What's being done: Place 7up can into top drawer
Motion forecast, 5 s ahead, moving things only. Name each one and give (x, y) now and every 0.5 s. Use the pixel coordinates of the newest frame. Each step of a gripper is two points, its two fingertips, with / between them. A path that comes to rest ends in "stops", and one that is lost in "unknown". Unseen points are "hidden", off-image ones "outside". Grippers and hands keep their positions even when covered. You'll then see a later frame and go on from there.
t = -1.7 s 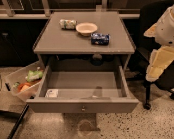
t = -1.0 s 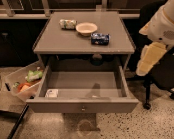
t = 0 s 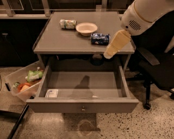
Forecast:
robot gripper with yellow fingers: (107, 57)/(122, 22) (96, 50)/(113, 18) (85, 41)/(102, 13) (74, 31)/(91, 8) (67, 22)/(81, 2) (67, 22)/(80, 4) (66, 25)/(78, 9) (65, 29)/(76, 14) (63, 29)/(73, 15) (63, 29)/(72, 15) (62, 29)/(71, 16)

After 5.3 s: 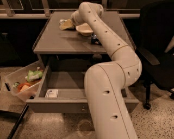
white and green 7up can: (68, 24) (68, 24) (67, 24) (66, 24) (64, 24) (63, 25) (62, 25) (63, 24) (64, 20) (66, 17) (69, 15)
robot gripper with yellow fingers: (61, 29)/(70, 17) (59, 29)/(68, 18) (60, 28)/(67, 19) (61, 27)/(66, 19) (62, 26)/(66, 20) (62, 26)/(65, 21) (61, 26)/(64, 22) (61, 24)/(65, 20) (63, 20)/(66, 16) (65, 17)/(68, 14) (69, 15)/(71, 11)

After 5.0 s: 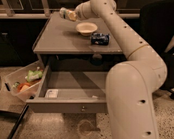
white and green 7up can: (69, 15) (73, 15) (75, 18) (76, 23) (76, 29) (75, 37) (74, 44) (82, 63) (89, 81) (90, 83) (91, 85)
robot gripper with yellow fingers: (69, 15)/(71, 11) (73, 16)/(76, 11) (75, 19)/(78, 14) (75, 24)/(79, 18) (76, 30)/(80, 23) (77, 37)/(82, 29) (77, 45)/(84, 34) (83, 62)/(89, 53) (89, 79)/(94, 71) (92, 84)/(96, 76) (95, 89)/(99, 81)

